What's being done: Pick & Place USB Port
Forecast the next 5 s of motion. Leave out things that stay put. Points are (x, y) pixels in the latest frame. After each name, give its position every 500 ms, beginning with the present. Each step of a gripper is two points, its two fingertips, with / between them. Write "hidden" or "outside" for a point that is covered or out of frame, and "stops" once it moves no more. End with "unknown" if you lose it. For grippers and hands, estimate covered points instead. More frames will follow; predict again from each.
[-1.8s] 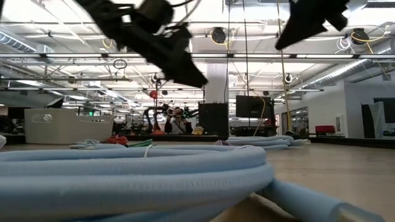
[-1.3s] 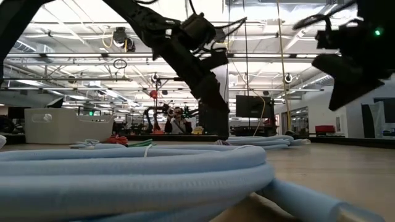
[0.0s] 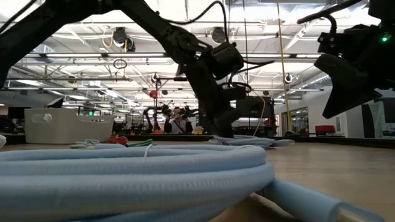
light blue coiled cable: (252, 142) (189, 122) (125, 101) (93, 98) (80, 106) (68, 114) (65, 115) stops
robot's left gripper: (227, 141)/(228, 141) (169, 65)/(170, 66) (97, 69)/(99, 70) (61, 84)/(63, 86) (45, 91)/(47, 93) (46, 105)/(48, 106) (38, 98)/(48, 107) (46, 98)/(59, 109) (100, 87)/(112, 93) (115, 98)/(123, 100) (128, 111)/(113, 118)
robot's right gripper: (328, 112)/(328, 112) (318, 106)/(318, 106) (309, 100)/(309, 100) (295, 99)/(295, 99) (294, 98)/(294, 98) stops

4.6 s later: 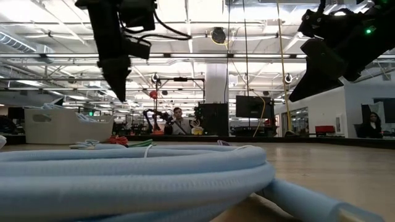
red cable bundle: (117, 141) (117, 141) (117, 141) (117, 141) (124, 138) (140, 131) (157, 123) (205, 55) (211, 33) stops
robot's left gripper: (122, 97)/(123, 101) (126, 114)/(112, 122) (110, 121)/(94, 125) (129, 126)/(114, 131) (124, 128)/(109, 133) (115, 143)/(102, 146) (154, 126)/(153, 126) (204, 51)/(205, 51) (207, 25)/(207, 24) (204, 29)/(204, 28) (208, 20)/(207, 19)
robot's right gripper: (293, 96)/(293, 96) (292, 96)/(292, 96) (294, 102)/(294, 102) (291, 100)/(291, 100) (291, 100)/(291, 100) (289, 99)/(289, 99) (288, 98)/(288, 98) (275, 75)/(276, 75) (217, 24)/(223, 37) outside/(220, 17) outside/(221, 14)

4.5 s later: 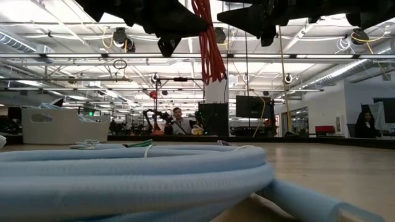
red cable bundle: (209, 37) (209, 34) (210, 32) (212, 32) (236, 21) (362, 54) hidden hidden hidden hidden hidden
robot's left gripper: (204, 29)/(204, 28) (208, 20)/(207, 19) (209, 7)/(209, 6) (202, 14)/(201, 13) (136, 83)/(125, 75) (119, 96)/(109, 94) (114, 123)/(104, 123) (113, 113)/(101, 111) (112, 111)/(100, 110) (127, 105)/(118, 102) (121, 106)/(110, 103)
robot's right gripper: outside/(220, 17) outside/(221, 14) outside/(218, 17) (197, 12)/(198, 16) (218, 7)/(218, 9) (339, 42)/(339, 43) outside outside outside (387, 41)/outside (271, 98)/(280, 105)

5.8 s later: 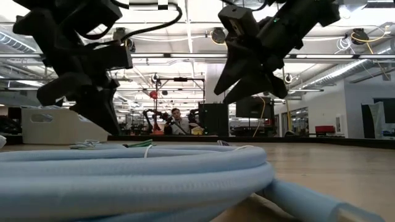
purple cable bundle: (226, 146) (226, 146) (226, 146) (226, 146) (219, 146) (235, 137) hidden hidden hidden hidden hidden
robot's left gripper: (118, 132)/(118, 133) (159, 92)/(159, 92) (154, 95)/(154, 95) (145, 107)/(144, 107) (140, 110)/(140, 110) (139, 111)/(139, 111) (135, 119)/(134, 119) stops
robot's right gripper: (220, 92)/(229, 102) (239, 108)/(248, 115) (260, 124)/(269, 131) (233, 128)/(243, 136) (211, 153)/(222, 159) (225, 151)/(225, 151) (325, 46)/(325, 46) outside outside outside outside

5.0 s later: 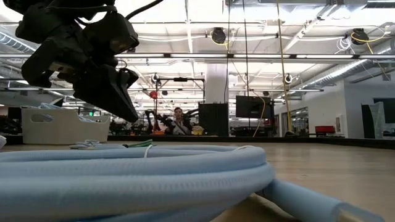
green cable bundle: (139, 146) (139, 146) (139, 146) (139, 146) (139, 146) (144, 136) (164, 91) (184, 46) (199, 10) stops
robot's left gripper: (135, 119)/(134, 119) (116, 135)/(115, 135) (126, 102)/(127, 100) (106, 141)/(109, 141) (120, 139)/(123, 132) (122, 157)/(127, 152) (156, 137)/(156, 137) (197, 17)/(197, 17) outside outside outside
robot's right gripper: outside (310, 38)/(316, 43) (269, 70)/(274, 71) (286, 98)/(292, 98) (283, 97)/(288, 97) (283, 97)/(288, 97) (274, 91)/(280, 92) (255, 45)/(259, 50) outside outside outside

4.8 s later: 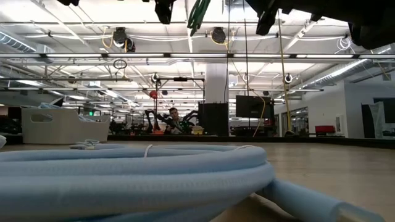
green cable bundle: (199, 8) (198, 7) (250, 17) hidden hidden hidden hidden hidden hidden hidden hidden
robot's left gripper: outside outside (147, 86)/(140, 81) (123, 116)/(116, 117) (121, 125)/(115, 126) (122, 122)/(117, 123) (117, 102)/(103, 94) (127, 54)/(106, 45) (160, 127)/(145, 129) (160, 121)/(143, 118) (168, 163)/(145, 168)
robot's right gripper: outside outside outside (353, 39)/(353, 40) outside outside outside outside/(281, 1) (279, 80)/(287, 85) (279, 90)/(286, 95) (275, 85)/(282, 91)

